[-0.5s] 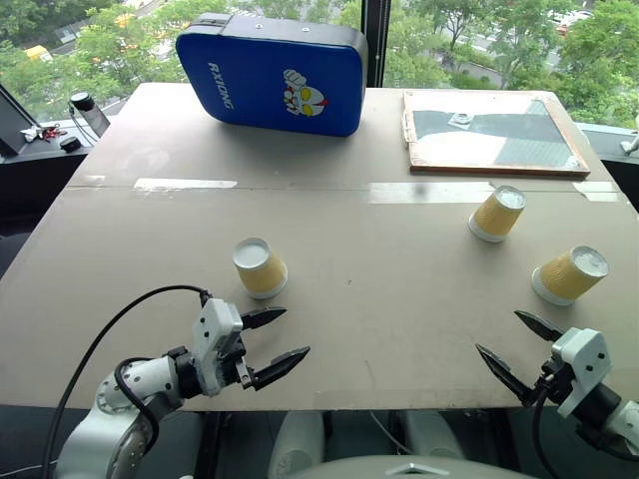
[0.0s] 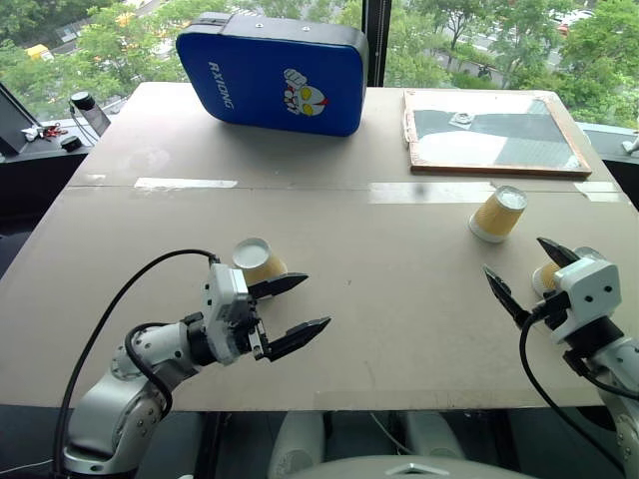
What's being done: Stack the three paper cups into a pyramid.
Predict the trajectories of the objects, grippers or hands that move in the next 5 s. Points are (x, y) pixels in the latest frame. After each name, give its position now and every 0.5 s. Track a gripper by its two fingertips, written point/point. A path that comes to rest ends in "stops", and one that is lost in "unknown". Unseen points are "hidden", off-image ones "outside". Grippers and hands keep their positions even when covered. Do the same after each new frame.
yellow paper cup: (568, 276) (570, 276) (571, 276) (570, 275) (440, 254) (420, 249) (390, 258) stops
yellow paper cup: (260, 268) (260, 268) (260, 268) (260, 268) (260, 268) (260, 268) (260, 268) (260, 268) (260, 268) (287, 256) (333, 258)
left gripper: (309, 275)/(332, 318) (319, 280)/(338, 330) (330, 284)/(344, 342) (329, 285)/(341, 342) (310, 288)/(327, 339) (298, 289)/(320, 338) (290, 285)/(313, 332) (225, 273)/(259, 304) (235, 243)/(267, 267) (268, 234)/(295, 252) (320, 234)/(341, 257)
right gripper: (536, 237)/(483, 265) (566, 245)/(522, 263) (596, 253)/(560, 260) (597, 253)/(561, 256) (454, 226)/(427, 249) (430, 218)/(407, 244) (396, 228)/(377, 255) (424, 217)/(399, 269) (432, 255)/(412, 314) (445, 263)/(419, 319) (464, 268)/(433, 320)

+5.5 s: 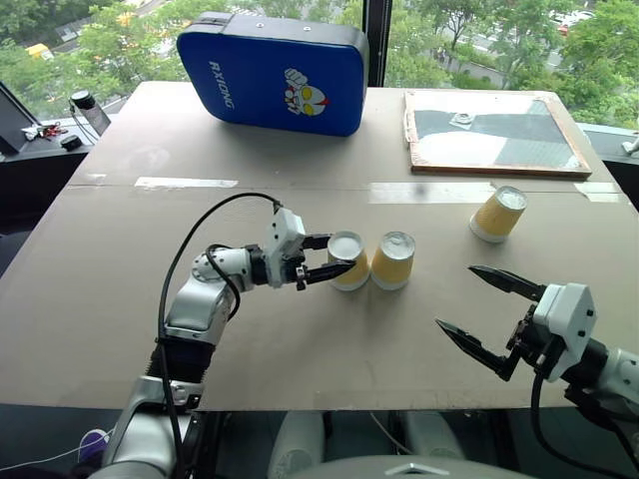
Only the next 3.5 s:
yellow paper cup: (496, 214) (496, 214) (496, 214) (499, 212) (449, 183) (386, 195) (373, 220) (368, 227)
left gripper: (337, 237)/(356, 262) (326, 241)/(341, 274) (262, 252)/(267, 297) (259, 249)/(268, 297) (243, 260)/(255, 305) (219, 269)/(231, 311) (210, 266)/(222, 309) (211, 259)/(223, 300)
right gripper: (468, 267)/(435, 319) (480, 258)/(444, 306) (527, 193)/(487, 224) (525, 190)/(492, 208) (471, 151)/(440, 175) (402, 156)/(376, 190) (384, 182)/(364, 223) (380, 189)/(363, 237)

